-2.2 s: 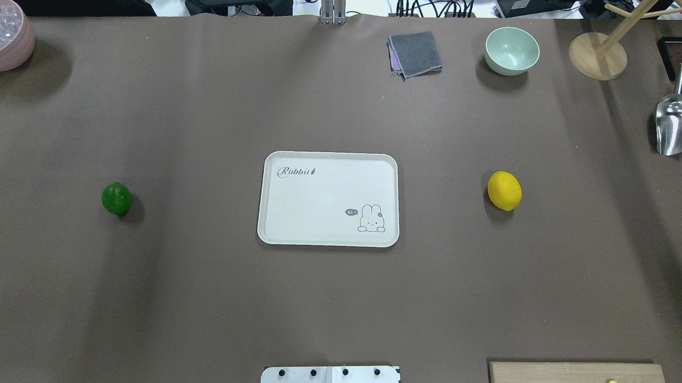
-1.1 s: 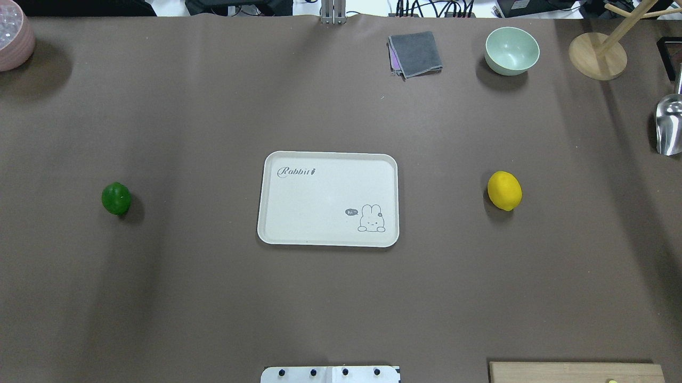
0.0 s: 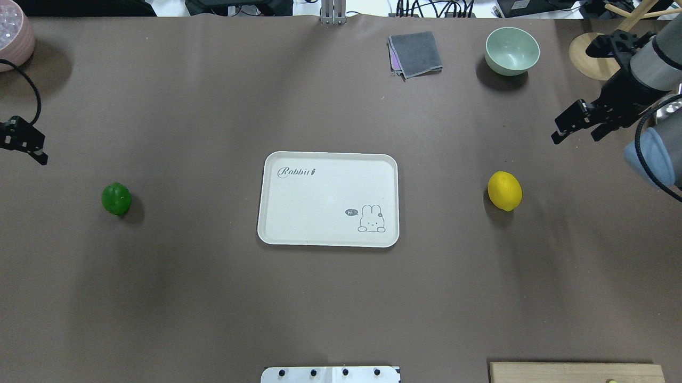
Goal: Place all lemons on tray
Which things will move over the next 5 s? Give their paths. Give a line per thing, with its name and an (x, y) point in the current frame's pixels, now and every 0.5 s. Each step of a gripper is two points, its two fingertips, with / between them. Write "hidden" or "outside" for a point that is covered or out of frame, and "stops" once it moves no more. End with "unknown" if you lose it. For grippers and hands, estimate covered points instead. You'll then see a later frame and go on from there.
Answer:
yellow lemon: (504, 190) (504, 190) (504, 190) (504, 190) (504, 190) (503, 189) (493, 177) (452, 141) (413, 136) (388, 153) (377, 174)
green lemon: (116, 198) (116, 198) (116, 198) (116, 198) (116, 198) (117, 198) (118, 198) (106, 196) (66, 179) (50, 157) (82, 137)
robot's left gripper: outside/(40, 163) (41, 179)/(87, 172) (76, 183)/(118, 176) (88, 184)/(128, 178) (92, 189)/(132, 184) (97, 192)/(135, 187) (108, 194)/(129, 191) (102, 193)/(123, 189) (51, 175)/(75, 172) (28, 148)/(55, 144) (69, 131)/(97, 127)
robot's right gripper: (557, 140)/(594, 137) (521, 152)/(556, 147) (502, 172)/(536, 166) (492, 188)/(525, 182) (489, 198)/(521, 191) (491, 199)/(517, 193) (481, 180)/(504, 174) (444, 150)/(464, 142) (406, 144)/(420, 130) (383, 167)/(394, 150) (376, 189)/(386, 171)

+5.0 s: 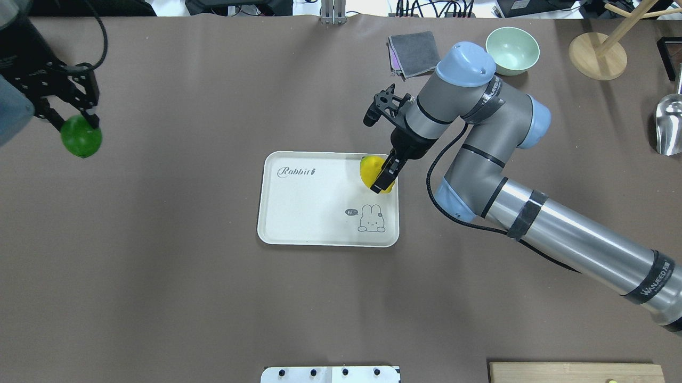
yellow lemon: (377, 173) (370, 184) (365, 189) stops
green lemon: (81, 136) (142, 152) (201, 167) (247, 177) (277, 185) (291, 193) (295, 196) stops
robot's left gripper: (68, 131)/(96, 126) (135, 149)/(161, 143) (188, 162)/(212, 155) (237, 173)/(258, 166) (268, 179)/(287, 172) (280, 188)/(299, 183) (285, 193)/(306, 188) (260, 177)/(299, 168) (161, 158)/(203, 154) (48, 159)/(92, 159) outside/(9, 196)
robot's right gripper: (376, 188)/(386, 171) (376, 203)/(385, 186) (379, 193)/(393, 169) (399, 163)/(414, 142) (448, 135)/(467, 119) (502, 128)/(525, 114) (563, 107)/(593, 96) (631, 99)/(668, 95) outside outside outside

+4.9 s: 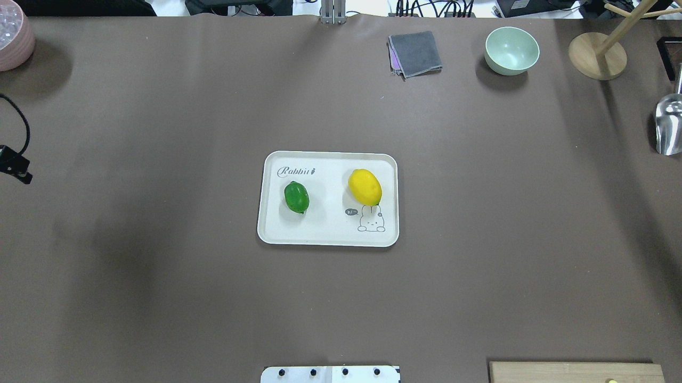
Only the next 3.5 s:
robot's left gripper: outside/(30, 180) outside outside outside outside stops

